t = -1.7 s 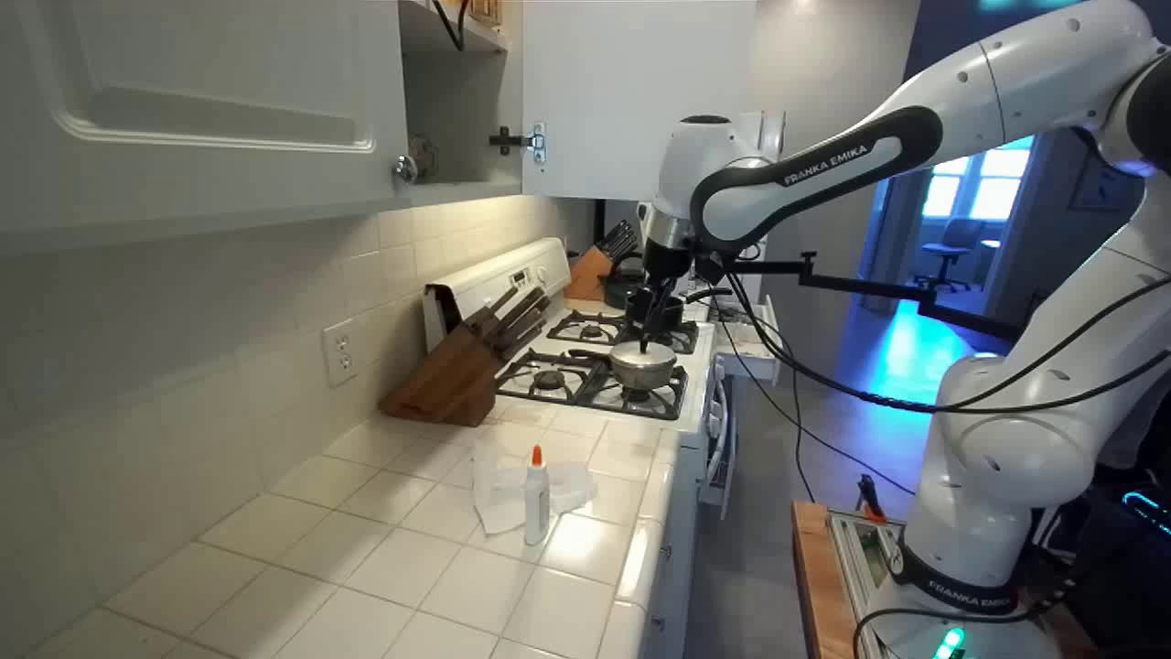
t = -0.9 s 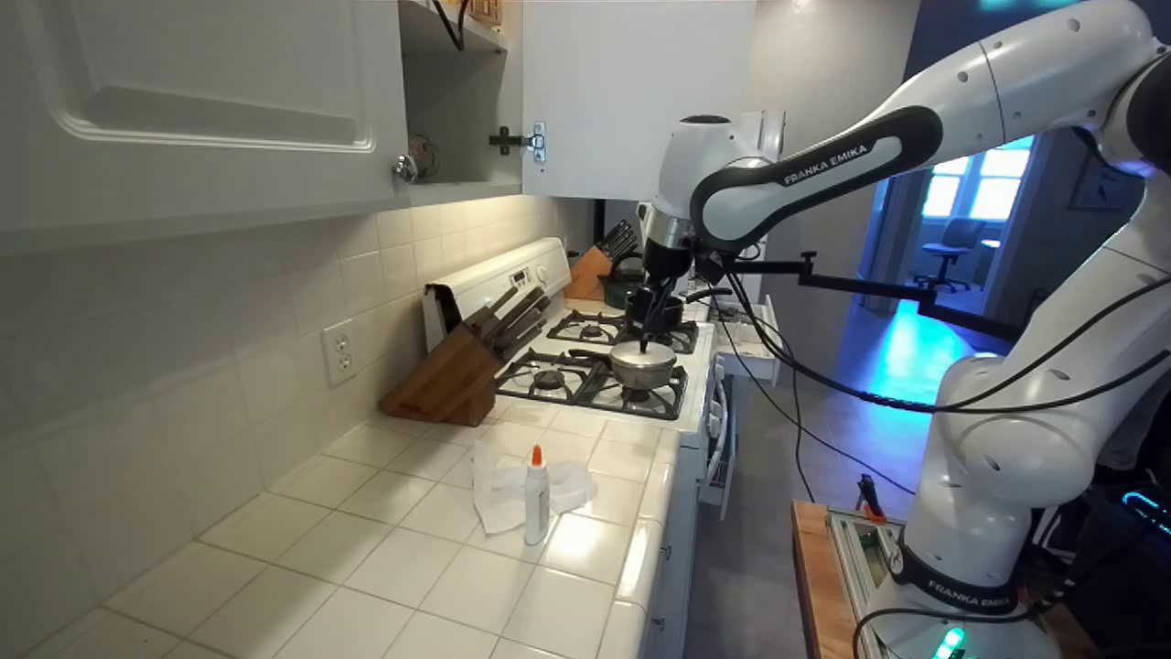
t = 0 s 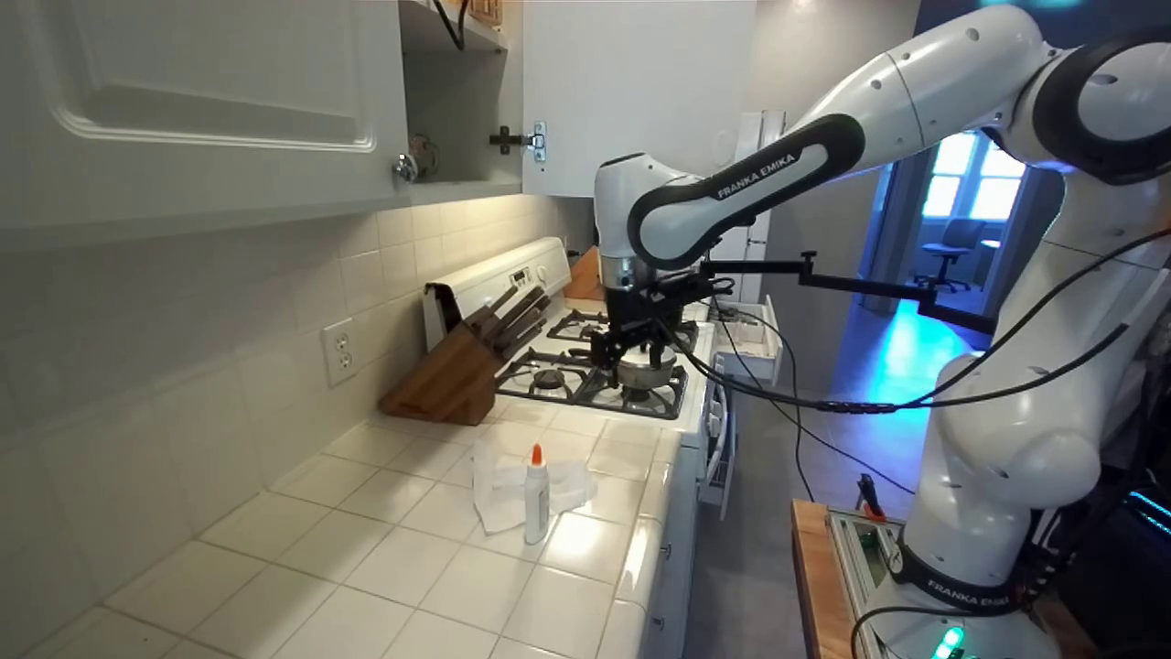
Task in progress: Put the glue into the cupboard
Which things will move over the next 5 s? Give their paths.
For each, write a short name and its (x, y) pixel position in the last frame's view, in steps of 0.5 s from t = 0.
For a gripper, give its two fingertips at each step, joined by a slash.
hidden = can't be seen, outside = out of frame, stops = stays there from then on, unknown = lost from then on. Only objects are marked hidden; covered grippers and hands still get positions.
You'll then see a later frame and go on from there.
gripper: (654, 367)/(615, 385) (637, 390)/(591, 409) (615, 408)/(566, 426) (602, 429)/(554, 450) (589, 440)/(542, 464) (585, 448)/(537, 472) (591, 463)/(541, 489) (591, 475)/(551, 510) (578, 468)/(544, 506) (562, 480)/(528, 516) (545, 475)/(510, 509)

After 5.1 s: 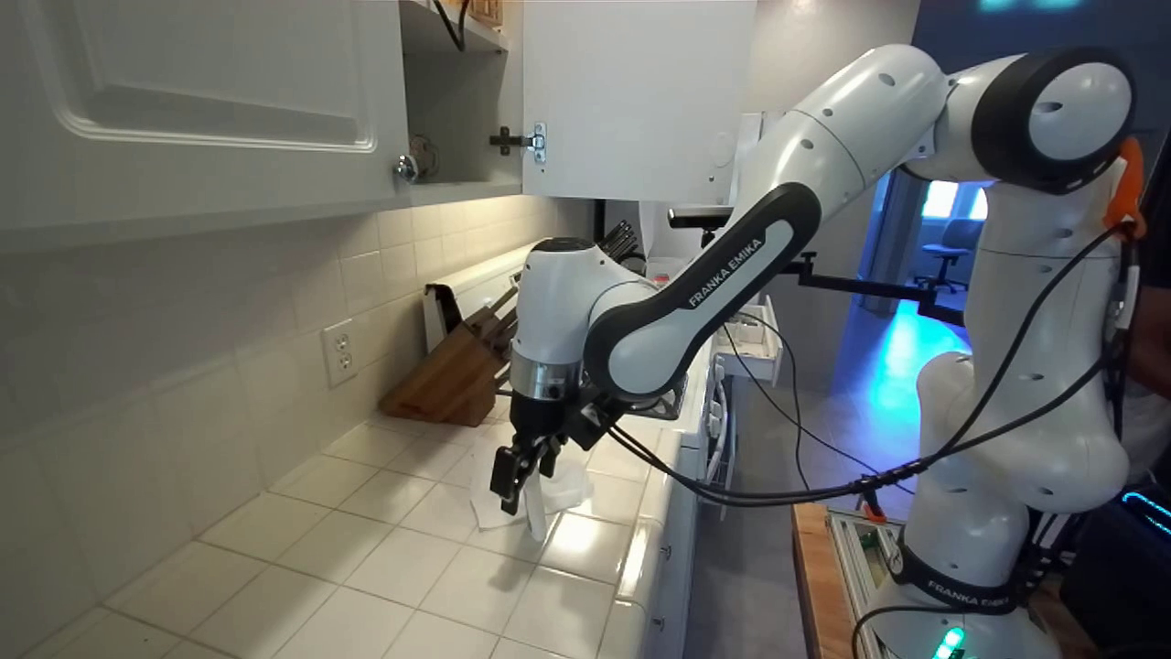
white glue bottle with orange cap: (532, 498) (536, 496) (536, 496) (536, 496) (536, 496) (545, 490) (543, 468) (538, 416) (529, 347) (521, 317) (521, 313)
gripper: (544, 474)/(510, 508) (549, 464)/(511, 495) (556, 462)/(509, 487) (566, 465)/(517, 490) (572, 471)/(526, 496) (558, 480)/(538, 491) (553, 477)/(539, 484) (549, 406)/(533, 411) (539, 336)/(524, 339) (534, 300)/(519, 302) (535, 304)/(519, 306)

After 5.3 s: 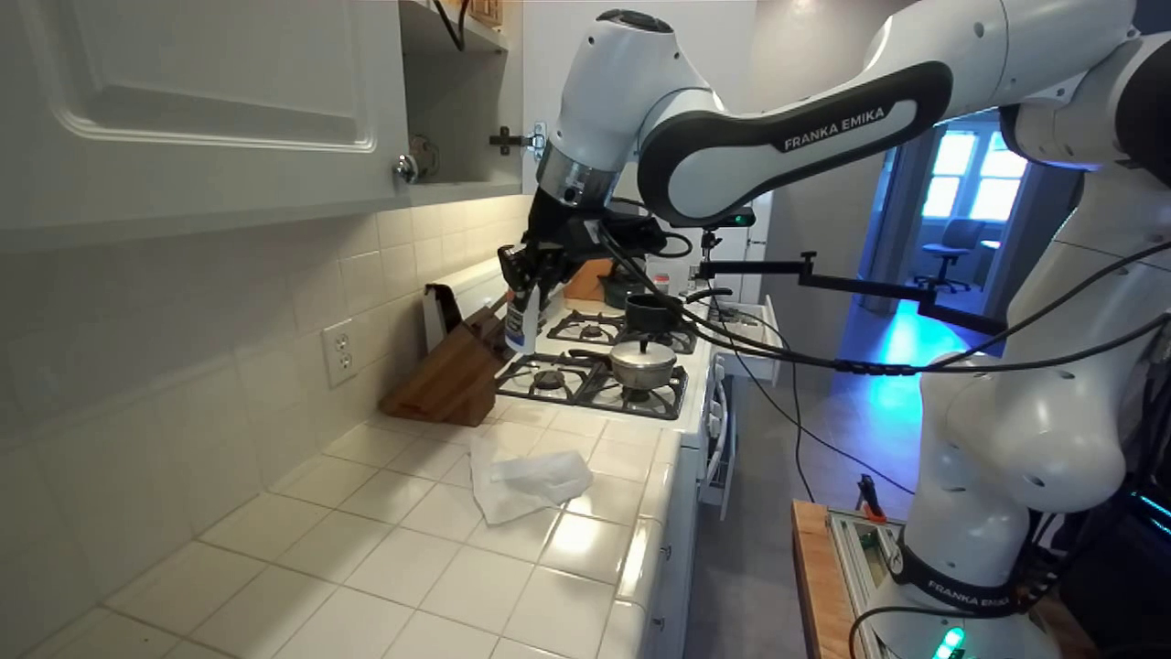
white glue bottle with orange cap: (521, 313) (509, 275) (490, 239) (472, 223) (462, 201) (455, 178) (451, 157) (447, 139) (439, 139) (433, 142) (426, 145)
gripper: (534, 302)/(519, 305) (522, 265)/(507, 266) (504, 231)/(488, 230) (484, 213)/(468, 213) (476, 195)/(460, 194) (472, 167)/(455, 165) (468, 145)/(451, 141) (464, 124)/(447, 120) (454, 125)/(437, 121) (448, 128)/(430, 125) (438, 131)/(420, 128)

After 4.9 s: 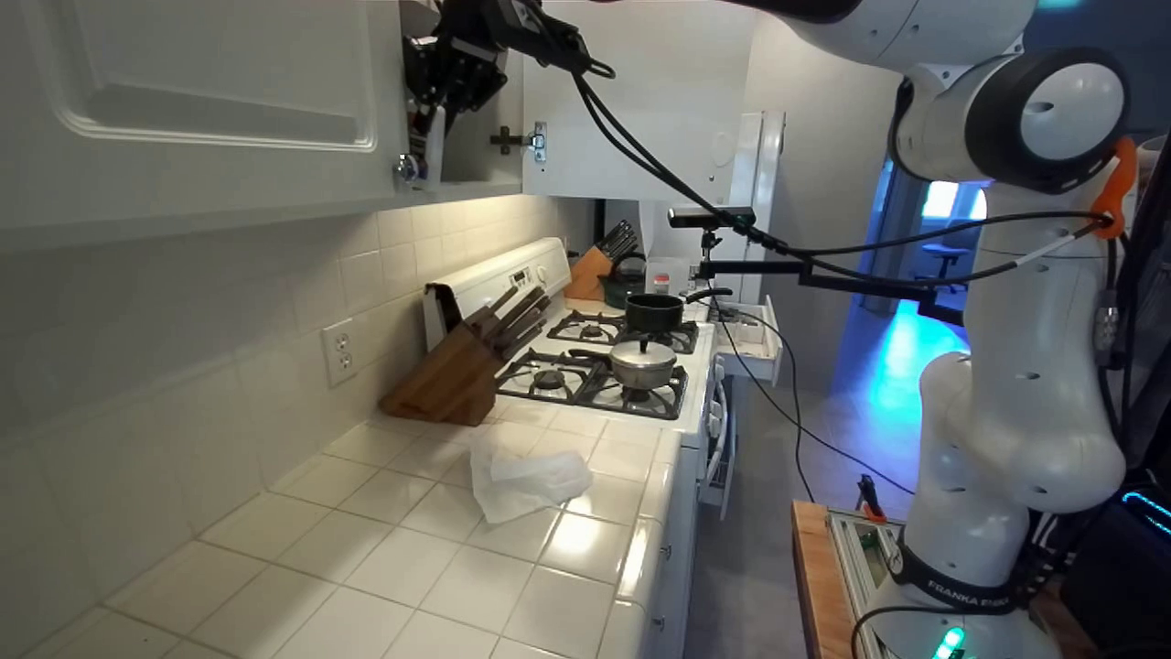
gripper: (439, 131)/(421, 129) (439, 131)/(422, 129) (450, 133)/(419, 129) (469, 133)/(414, 127) (468, 134)/(413, 128) (468, 134)/(413, 128) (468, 140)/(412, 131) (467, 147)/(411, 138) (451, 157)/(406, 150) (433, 157)/(415, 154) (430, 157)/(414, 154)

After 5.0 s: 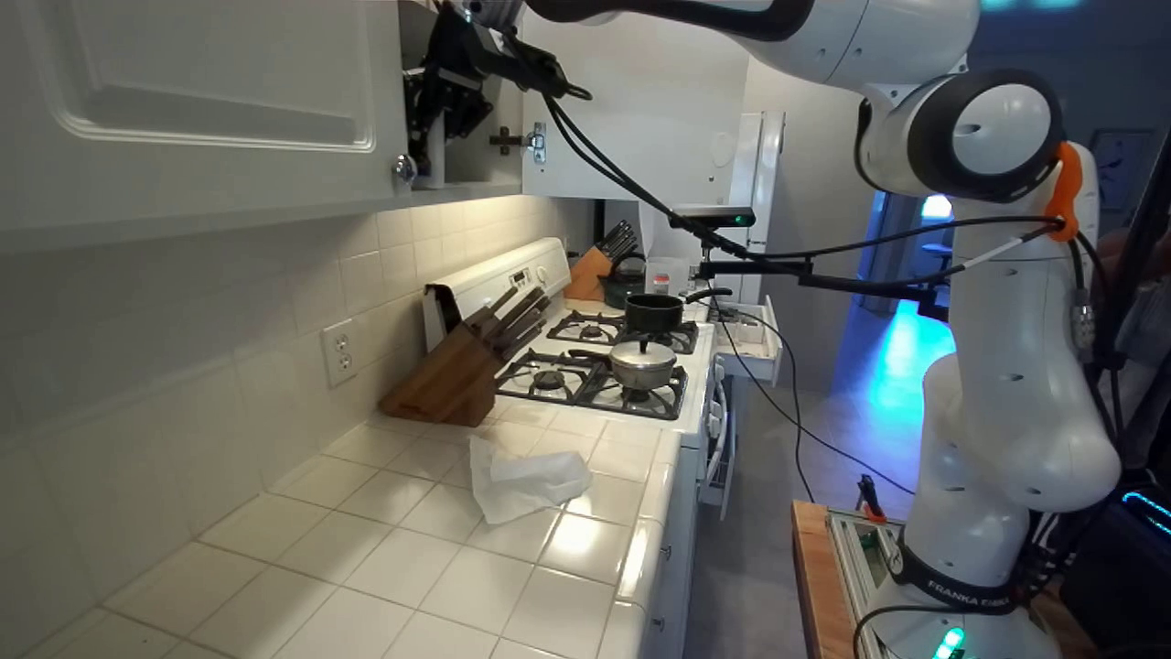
white glue bottle with orange cap: (428, 143) (413, 143) (399, 141) hidden hidden hidden hidden hidden hidden hidden hidden
gripper: (430, 157)/(414, 154) (412, 156)/(396, 153) (395, 155)/(378, 151) (403, 157)/(372, 152) (423, 151)/(362, 140) (430, 153)/(367, 140) (443, 161)/(378, 142) (448, 161)/(382, 132) (452, 168)/(387, 132) (444, 166)/(382, 117) (455, 159)/(400, 104)

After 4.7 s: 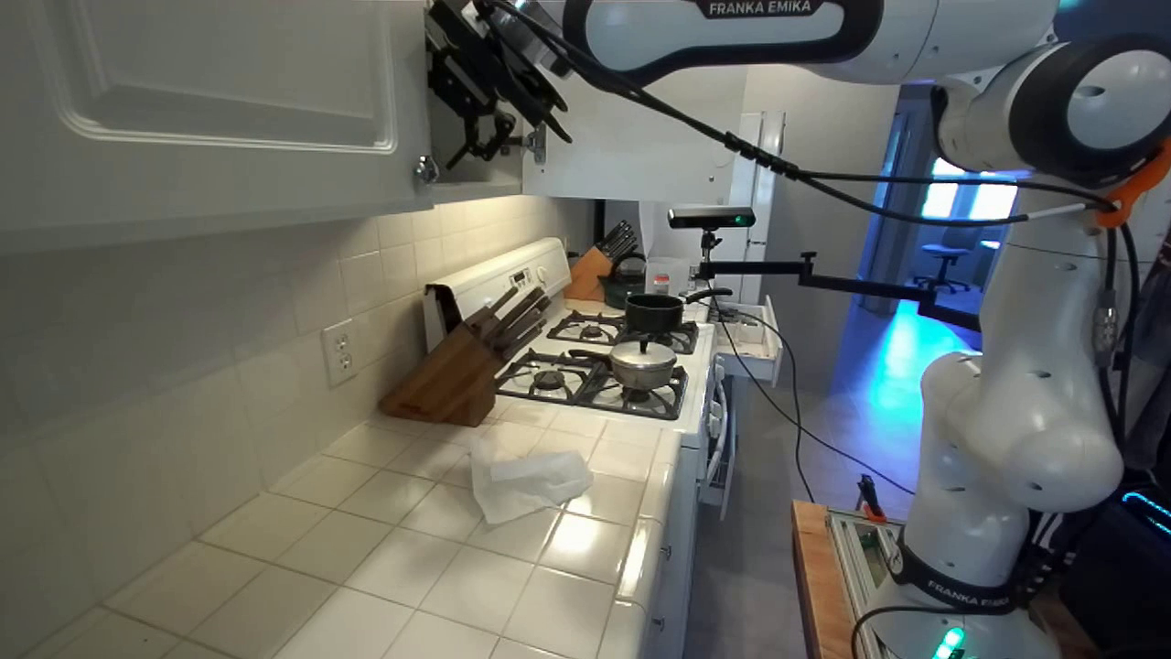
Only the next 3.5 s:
gripper: (447, 162)/(389, 110) (463, 159)/(408, 103) (481, 166)/(425, 114) (536, 176)/(480, 144) (573, 196)/(524, 187) (583, 216)/(545, 222) (597, 236)/(568, 247) (595, 242)/(568, 253)

